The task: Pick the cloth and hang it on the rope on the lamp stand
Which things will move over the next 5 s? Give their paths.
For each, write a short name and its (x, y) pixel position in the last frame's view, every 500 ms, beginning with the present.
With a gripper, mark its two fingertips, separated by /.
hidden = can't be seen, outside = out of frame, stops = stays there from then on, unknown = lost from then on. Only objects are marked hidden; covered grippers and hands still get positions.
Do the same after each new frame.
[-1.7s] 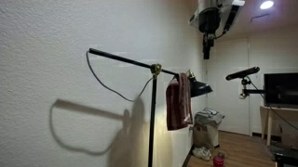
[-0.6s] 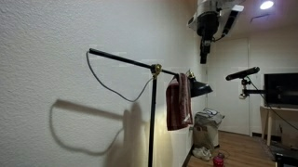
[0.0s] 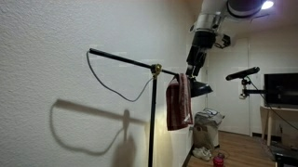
gripper: (194, 75)/(189, 75) (209, 87)/(200, 94) (212, 90)/(203, 97) (205, 89)/(196, 95) (207, 97)/(197, 102) (203, 99)/(192, 103) (200, 97)/(189, 101) (193, 95)/(182, 99) (195, 105)/(184, 110) (191, 106)/(180, 112) (190, 107)/(179, 112)

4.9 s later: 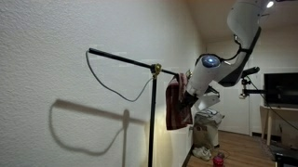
red patterned cloth: (178, 103) (179, 103) (179, 104) (179, 104) (177, 100) (174, 100) (174, 100) (171, 99) (174, 105) (171, 124) (169, 143)
gripper: (190, 107)/(179, 112) (188, 107)/(179, 111) (183, 108)/(182, 109) (184, 103)/(184, 103) (186, 90)/(186, 91) (188, 90)/(187, 90) (187, 96)/(186, 97) (184, 109)/(184, 110) (184, 116)/(184, 117) (197, 150)/(198, 152) outside

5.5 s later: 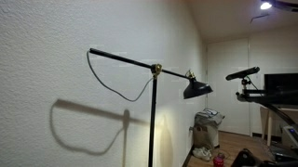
red patterned cloth: hidden (196, 158) (187, 151) (182, 142) (177, 134) (172, 126) (164, 122) (157, 114) (161, 117) (156, 120) (150, 123)
gripper: outside (192, 136)/(192, 138) (190, 133)/(190, 135) (182, 106)/(182, 107) (178, 73)/(177, 73) (179, 72)/(178, 72) (177, 64)/(176, 64) (173, 49)/(172, 49) (171, 57)/(170, 57) (163, 69)/(163, 69) (160, 70)/(159, 71)

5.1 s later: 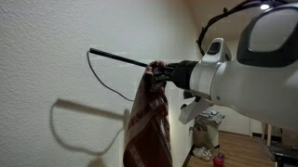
red patterned cloth: (149, 124) (135, 123) (134, 123) (134, 123) (132, 123) (130, 123) (128, 124) (127, 124) (127, 124) (127, 124) (128, 127)
gripper: (156, 70)/(155, 70) (148, 69)/(147, 69) (148, 71)/(147, 72) (144, 65)/(143, 66) (138, 62)/(137, 63) (134, 70)/(133, 70) (132, 72)/(131, 73) (134, 70)/(133, 71) (133, 71)/(132, 71) (133, 69)/(132, 70) (135, 73)/(134, 74)

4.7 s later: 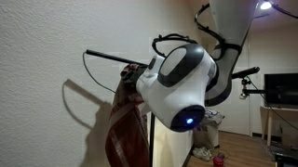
red patterned cloth: (127, 125) (129, 128) (131, 130) (134, 132) (136, 133) (137, 134) (138, 132) (140, 131) (135, 132) stops
gripper: (134, 70)/(133, 70) (135, 77)/(134, 77) (136, 81)/(136, 81) (137, 82)/(131, 87) (135, 78)/(123, 91) (129, 71)/(116, 85) (133, 71)/(118, 86) (142, 69)/(124, 79) (153, 67)/(133, 73) (152, 74)/(132, 80) (144, 83)/(123, 95)

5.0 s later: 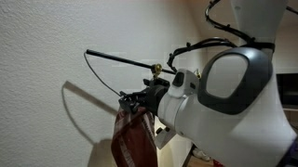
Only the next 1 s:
gripper: (144, 83)/(123, 95) (148, 53)/(123, 63) (176, 23)/(153, 22)

